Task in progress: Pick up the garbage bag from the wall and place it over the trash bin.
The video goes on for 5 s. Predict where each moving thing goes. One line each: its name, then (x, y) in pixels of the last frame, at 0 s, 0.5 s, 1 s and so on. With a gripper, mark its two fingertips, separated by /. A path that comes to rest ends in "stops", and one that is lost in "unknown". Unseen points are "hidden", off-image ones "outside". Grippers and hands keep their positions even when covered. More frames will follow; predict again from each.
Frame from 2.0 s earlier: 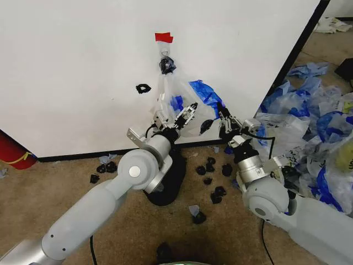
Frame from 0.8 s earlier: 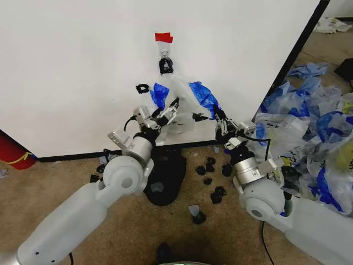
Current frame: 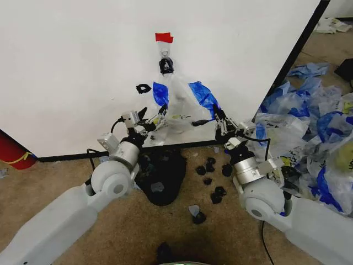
robot's left gripper: (147, 108)/(165, 105) (151, 97)/(172, 96) (165, 104)/(185, 104) (161, 105)/(181, 106) (160, 108)/(180, 110) (158, 109)/(178, 112) (158, 111)/(177, 114) (153, 110)/(172, 114) (152, 107)/(172, 111) (158, 106)/(178, 110) (154, 106)/(174, 110)
robot's right gripper: (216, 105)/(216, 105) (217, 105)/(217, 105) (212, 103)/(211, 103) (212, 102)/(212, 102) (214, 101)/(214, 101) (213, 100)/(213, 100) stops

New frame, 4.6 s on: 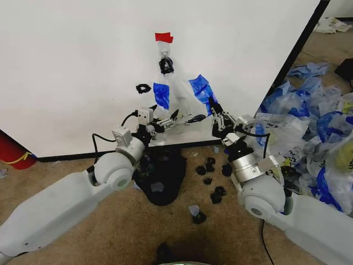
robot's left gripper: (158, 106)/(177, 110) (153, 105)/(173, 110) (159, 106)/(167, 107) (159, 107)/(160, 107) (155, 101)/(155, 101) (155, 94)/(155, 94) (155, 96)/(155, 96) (152, 101)/(155, 101) (150, 112)/(154, 112) (153, 104)/(163, 104) (139, 106)/(161, 108)
robot's right gripper: (212, 98)/(212, 98) (212, 98)/(212, 98) (212, 97)/(212, 97) (211, 98)/(211, 98) (213, 99)/(213, 99) (221, 104)/(221, 104) (230, 111)/(230, 111) (231, 108)/(231, 108) (232, 102)/(232, 102) (231, 102)/(231, 102) (229, 100)/(229, 100)

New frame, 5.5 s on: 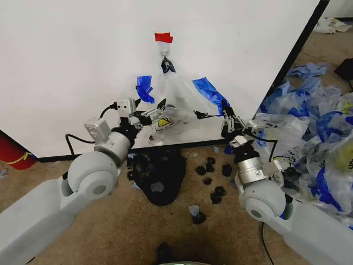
robot's left gripper: (141, 100)/(164, 100) (142, 104)/(164, 102) (141, 102)/(161, 100) (147, 102)/(154, 101) (150, 107)/(150, 107) (151, 111)/(153, 111) (150, 118)/(153, 119) (150, 121)/(154, 122) (147, 119)/(161, 119) (140, 117)/(163, 117) (139, 113)/(161, 111)
robot's right gripper: (226, 101)/(225, 101) (225, 101)/(225, 101) (225, 102)/(225, 102) (224, 100)/(224, 100) (225, 97)/(225, 97) (231, 110)/(231, 110) (232, 115)/(232, 114) (233, 113)/(233, 113) stops

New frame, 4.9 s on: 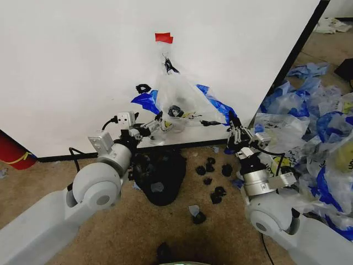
clear plastic bag with blue handles: (183, 105) (182, 105) (182, 105) (182, 104) (181, 106) (181, 110) (180, 114) (179, 118) (179, 118) (176, 118) (170, 119)
robot's left gripper: (139, 114)/(161, 112) (142, 112)/(164, 109) (145, 110)/(156, 108) (151, 110)/(151, 110) (148, 112)/(148, 112) (147, 120)/(147, 120) (143, 124)/(143, 124) (140, 126)/(140, 126) (135, 123)/(135, 123) (134, 117)/(134, 117) (125, 114)/(125, 114)
robot's right gripper: (233, 112)/(233, 112) (232, 112)/(232, 112) (232, 113)/(232, 113) (232, 110)/(231, 110) (232, 109)/(232, 109) (234, 116)/(234, 116) (234, 121)/(233, 121) (234, 123)/(234, 123) (238, 118)/(238, 118) (234, 114)/(234, 114) (223, 111)/(223, 111)

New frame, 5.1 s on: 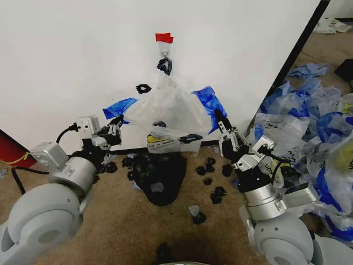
clear plastic bag with blue handles: (168, 119) (161, 135) (156, 139) (157, 146) (157, 150) (156, 153) (156, 157) (160, 162) (161, 164) (164, 166) (165, 171)
robot's left gripper: (123, 115)/(123, 115) (118, 131)/(118, 131) (122, 134)/(123, 134) (126, 139)/(126, 139) (128, 149)/(128, 149) (126, 149)/(126, 149) (128, 149)/(128, 149) (135, 159)/(135, 159) (132, 162)/(132, 162) (130, 166)/(130, 166) (127, 181)/(127, 181)
robot's right gripper: (221, 111)/(221, 111) (201, 123)/(201, 123) (187, 125)/(187, 125) (189, 136)/(189, 136) (197, 138)/(197, 138) (191, 141)/(191, 141) (180, 147)/(180, 147) (187, 152)/(187, 152) (196, 152)/(196, 152) (207, 159)/(207, 159) (212, 167)/(212, 167)

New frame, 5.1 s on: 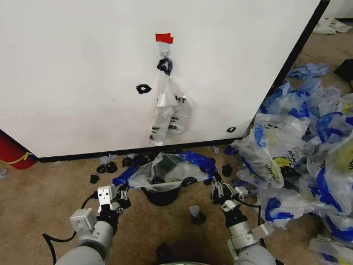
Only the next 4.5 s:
clear plastic bag with blue handles: (165, 172) (168, 177) (166, 179) (166, 182) stops
robot's left gripper: (127, 182)/(127, 182) (131, 190)/(131, 190) (129, 191)/(129, 191) (130, 194)/(130, 194) (131, 194)/(131, 194) (131, 198)/(131, 198) (129, 198)/(129, 198) (126, 196)/(127, 196) (125, 195)/(125, 195) (123, 193)/(128, 193)
robot's right gripper: (213, 168)/(213, 168) (213, 175)/(213, 175) (209, 178)/(209, 178) (209, 182)/(209, 182) (206, 183)/(206, 183) (206, 184)/(206, 184) (208, 183)/(208, 183) (210, 181)/(210, 181) (210, 180)/(210, 180) (212, 179)/(210, 179)

